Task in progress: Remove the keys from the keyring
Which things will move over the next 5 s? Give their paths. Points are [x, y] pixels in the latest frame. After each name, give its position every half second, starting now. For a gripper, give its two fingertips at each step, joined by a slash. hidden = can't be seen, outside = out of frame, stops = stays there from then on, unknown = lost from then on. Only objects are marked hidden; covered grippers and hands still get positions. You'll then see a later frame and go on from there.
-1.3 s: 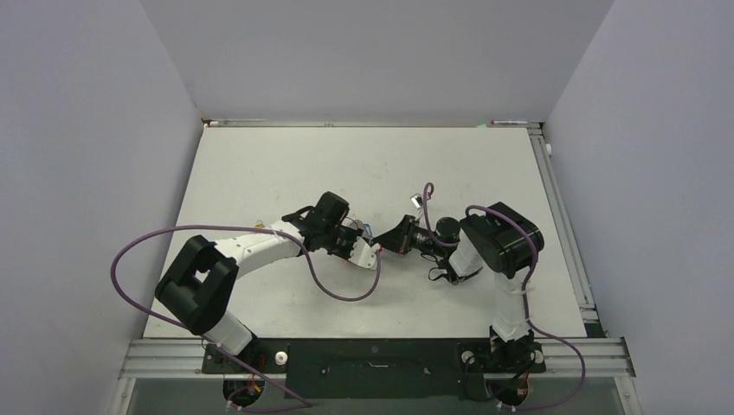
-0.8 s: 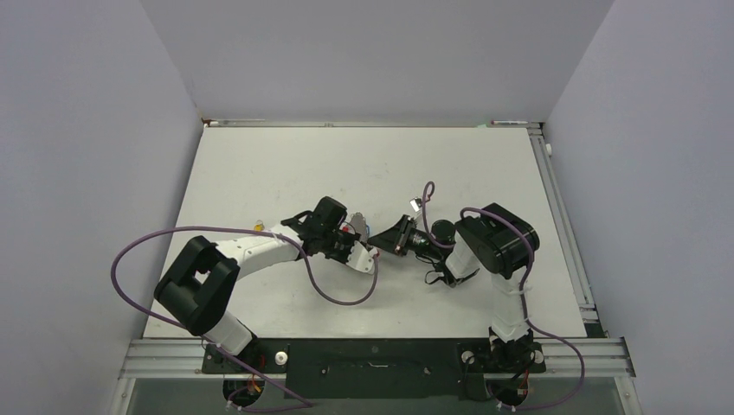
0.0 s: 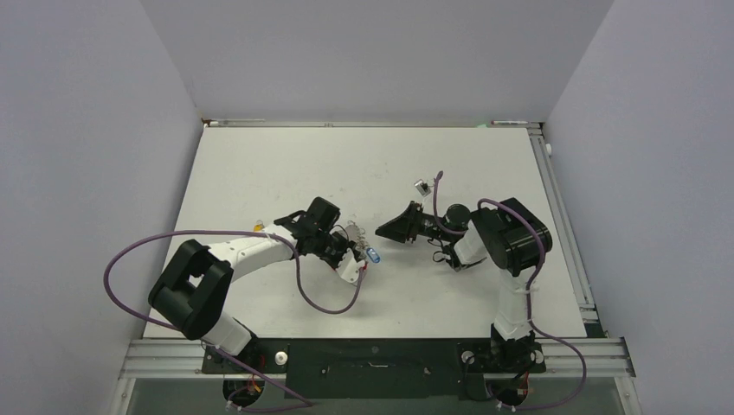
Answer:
key with green tag: [361, 252] [359, 256] hidden hidden hidden hidden [346, 253] [347, 251] [350, 247] hidden hidden
robot's left gripper: [355, 255]/[355, 255] [347, 260]/[347, 260] [347, 252]/[347, 252] [349, 247]/[349, 247] [350, 242]/[350, 242] [349, 242]/[349, 242] [349, 240]/[349, 240] [346, 234]/[346, 234] [340, 236]/[340, 236] [343, 243]/[343, 243] [296, 221]/[296, 221]
robot's right gripper: [376, 230]/[378, 227] [370, 241]/[368, 229] [363, 269]/[361, 259] [354, 258]/[354, 249] [353, 256]/[353, 244] [353, 249]/[353, 244] [352, 249]/[352, 244] [354, 238]/[354, 238] [359, 235]/[359, 234] [359, 229]/[359, 228] [372, 227]/[373, 226]

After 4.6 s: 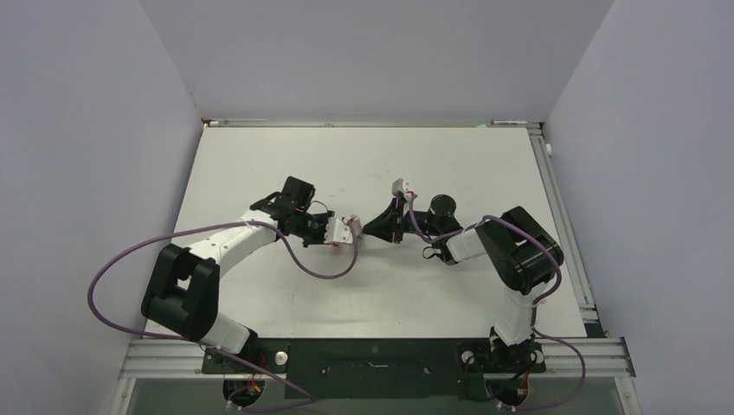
metal keyring with red handle: [347, 230] [352, 232] [354, 232] [354, 230] [355, 225] [353, 223] [340, 261] [344, 237] [349, 224] [353, 220] [353, 220]
key with blue tag: hidden hidden hidden hidden [368, 231] [372, 236] hidden [356, 250] [357, 247] [361, 241] [361, 241]
key with green tag: [354, 240] [352, 238] [353, 236] [358, 235] [364, 233] [368, 239] [358, 275] [352, 260] [350, 250] [351, 242] [351, 242]
robot's left gripper: [334, 238]/[334, 238] [291, 224]/[291, 224] [277, 229]/[290, 242] [328, 221]/[338, 245] [345, 216]/[349, 228] [348, 210]/[348, 210] [337, 268]/[337, 268] [361, 246]/[361, 246] [376, 195]/[372, 215] [292, 145]/[313, 164] [232, 181]/[262, 184]
robot's right gripper: [364, 227]/[364, 227] [373, 227]/[374, 227] [373, 224]/[373, 224] [371, 218]/[371, 217] [370, 214]/[370, 214] [371, 222]/[377, 210] [401, 201]/[414, 184] [406, 207]/[419, 190] [414, 203]/[429, 188] [417, 191]/[434, 176] [443, 178]/[466, 168]

